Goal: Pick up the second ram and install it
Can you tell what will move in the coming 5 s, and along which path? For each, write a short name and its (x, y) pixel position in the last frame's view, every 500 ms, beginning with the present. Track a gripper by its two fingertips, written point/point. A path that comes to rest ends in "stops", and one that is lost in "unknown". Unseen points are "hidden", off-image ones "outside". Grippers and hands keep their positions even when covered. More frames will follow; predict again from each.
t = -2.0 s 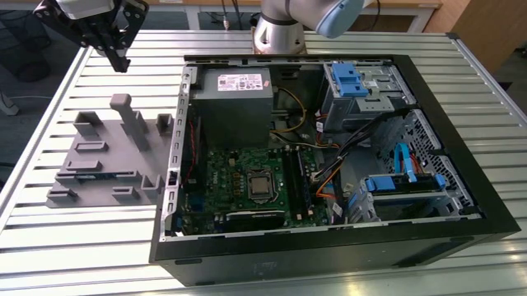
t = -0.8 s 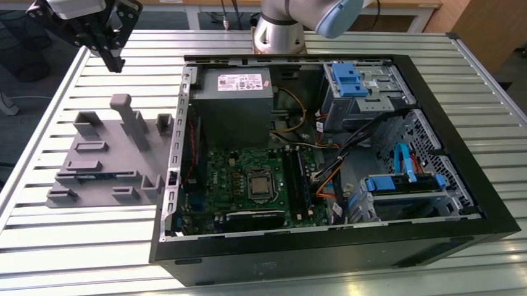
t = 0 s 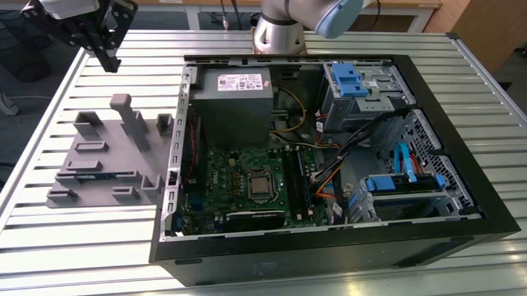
gripper: (116, 72)/(116, 72) (113, 72)/(113, 72) (110, 72)/(110, 72) (107, 72)/(107, 72) (104, 72)/(104, 72) (101, 73)/(100, 73) (97, 73)/(97, 73) (94, 73)/(94, 73) (91, 73)/(91, 73) (88, 73)/(88, 73) (85, 73)/(84, 73)

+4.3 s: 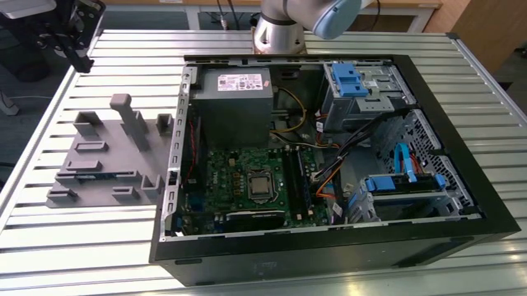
gripper: (89, 73)/(89, 73) (86, 73)/(86, 73) (82, 73)/(82, 73) (78, 73)/(78, 73) (74, 74)/(74, 74) stops

